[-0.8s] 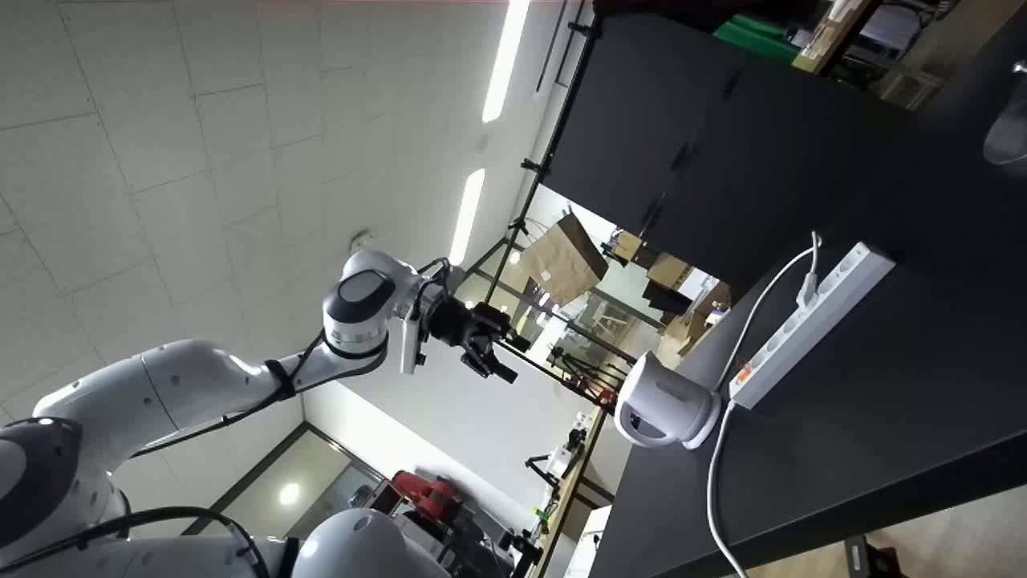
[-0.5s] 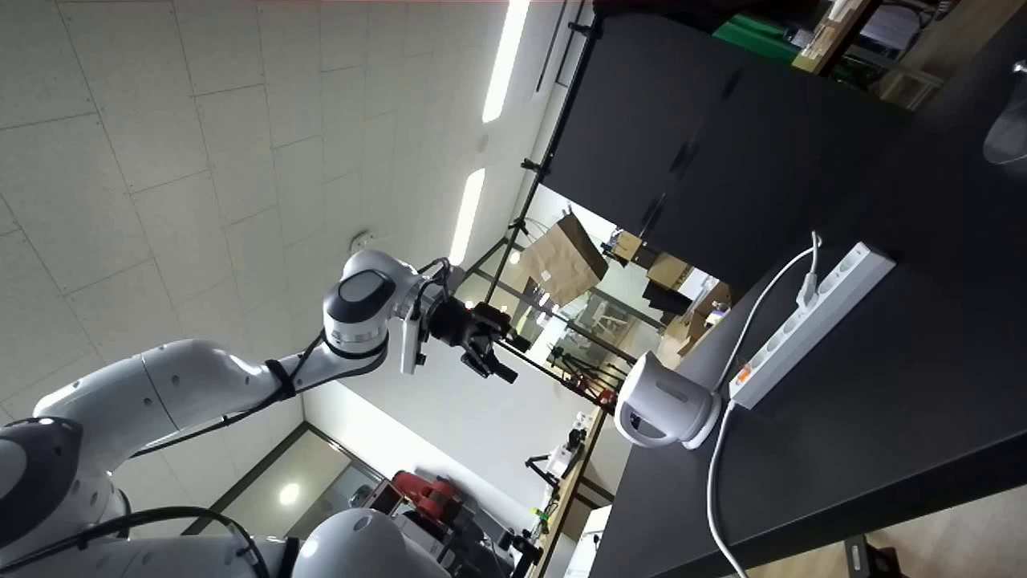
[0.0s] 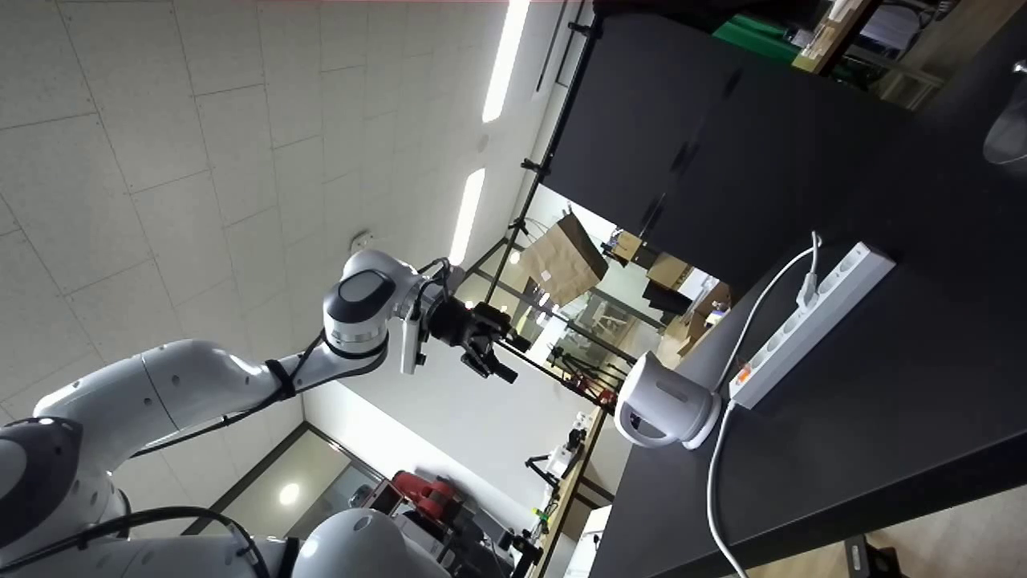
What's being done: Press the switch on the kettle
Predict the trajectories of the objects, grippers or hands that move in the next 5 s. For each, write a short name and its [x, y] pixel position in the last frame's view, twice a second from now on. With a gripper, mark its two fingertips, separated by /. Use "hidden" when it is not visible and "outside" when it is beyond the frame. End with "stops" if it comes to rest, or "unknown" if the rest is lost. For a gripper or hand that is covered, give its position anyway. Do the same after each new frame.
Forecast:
gripper: [528, 348]/[516, 377] [528, 348]/[516, 377] [544, 347]/[532, 378] [562, 365]/[546, 396] [570, 378]/[553, 408] [570, 378]/[554, 408] [579, 400]/[562, 431] [602, 418]/[585, 451] [610, 424]/[593, 456] stops

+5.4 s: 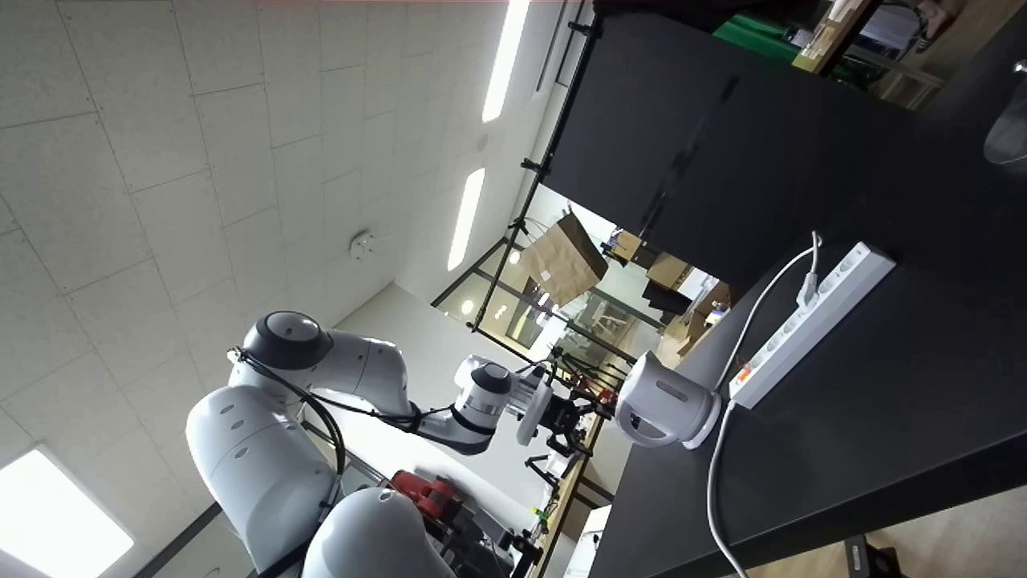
gripper: [610, 419]/[593, 453] [613, 413]/[598, 447] [614, 413]/[599, 448] [615, 415]/[599, 449] [614, 416]/[599, 451] [614, 418]/[598, 453] [615, 420]/[599, 455] [619, 425]/[604, 460] [626, 438]/[611, 474] [620, 437]/[605, 473] [589, 422]/[572, 456]

